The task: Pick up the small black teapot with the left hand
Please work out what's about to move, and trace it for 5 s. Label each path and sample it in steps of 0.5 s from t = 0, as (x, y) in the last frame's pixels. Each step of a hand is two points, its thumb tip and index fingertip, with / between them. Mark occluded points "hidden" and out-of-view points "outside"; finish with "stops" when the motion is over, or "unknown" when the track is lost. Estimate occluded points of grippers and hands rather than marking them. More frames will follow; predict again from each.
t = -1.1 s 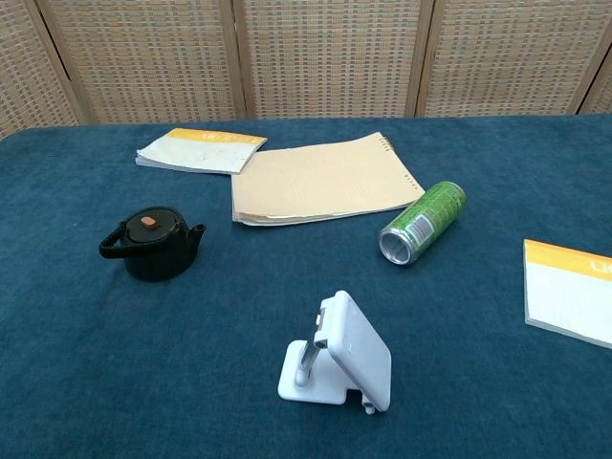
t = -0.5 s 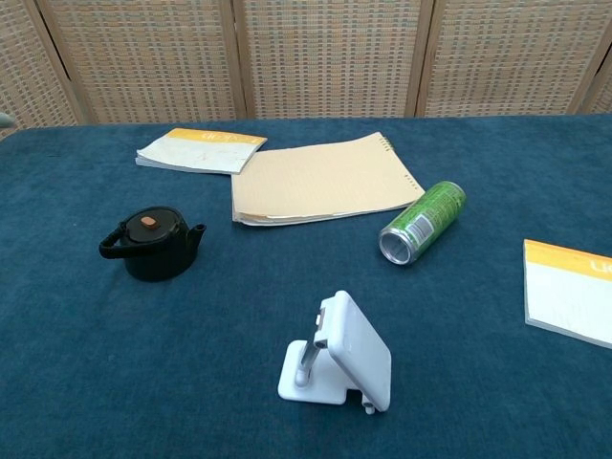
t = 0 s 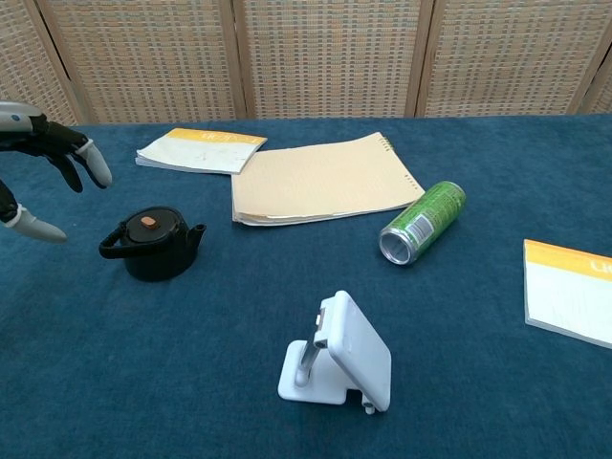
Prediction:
small black teapot: (155, 244) (155, 244) (155, 244) (155, 244) (155, 244) (155, 244) (147, 255) (127, 274) (106, 284) (88, 265) (73, 260)
left robot hand: (65, 238)/(108, 185) (103, 263)/(142, 213) (119, 279)/(156, 229) (119, 294)/(157, 241) (116, 307)/(154, 253) (115, 316)/(152, 265) (108, 314)/(110, 271) (114, 288)/(66, 251) (129, 257)/(49, 227) (95, 225)/(28, 210) (75, 197)/(15, 202)

